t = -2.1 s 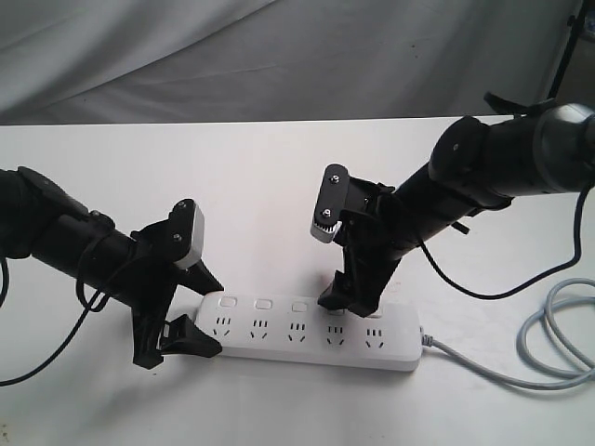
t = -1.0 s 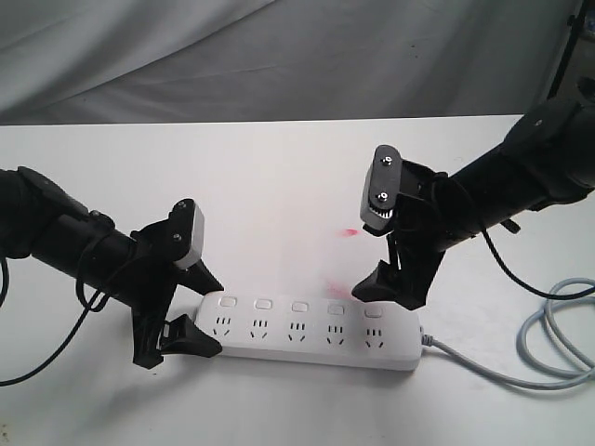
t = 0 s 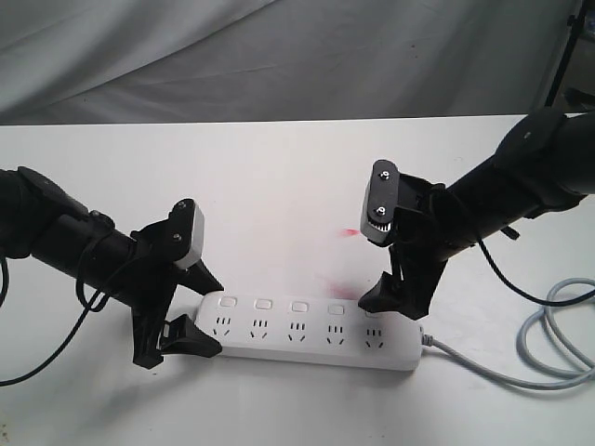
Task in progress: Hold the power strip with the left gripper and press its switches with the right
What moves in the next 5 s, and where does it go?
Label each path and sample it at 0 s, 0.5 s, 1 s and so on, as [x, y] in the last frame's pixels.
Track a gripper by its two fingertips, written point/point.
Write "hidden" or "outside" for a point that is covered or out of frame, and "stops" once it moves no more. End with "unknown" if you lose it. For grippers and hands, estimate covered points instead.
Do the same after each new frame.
right gripper: [359, 305]/[361, 300] [357, 305]/[359, 301] [356, 305]/[358, 301] [356, 305]/[358, 300] [351, 274]/[352, 269] [343, 223]/[342, 218] [374, 158]/[373, 147] [416, 90]/[415, 72] outside outside outside

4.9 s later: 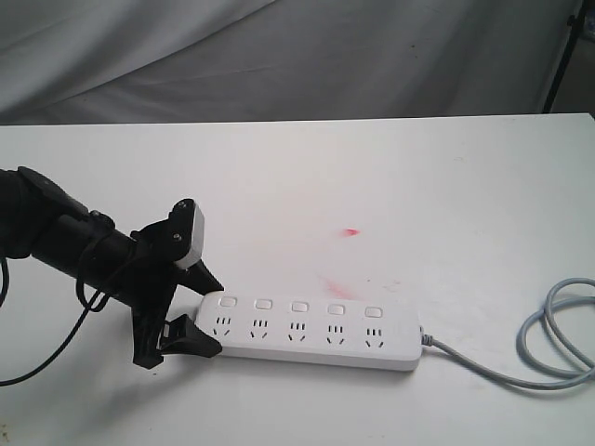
left gripper: [220, 349]/[222, 290] [220, 349]/[222, 290] [220, 349]/[222, 290] [220, 349]/[222, 290] [220, 349]/[222, 290] [220, 349]/[222, 290] [224, 346]/[223, 285] [229, 340]/[224, 278] [232, 301]/[225, 255] [227, 217]/[225, 201] [220, 169]/[222, 163]

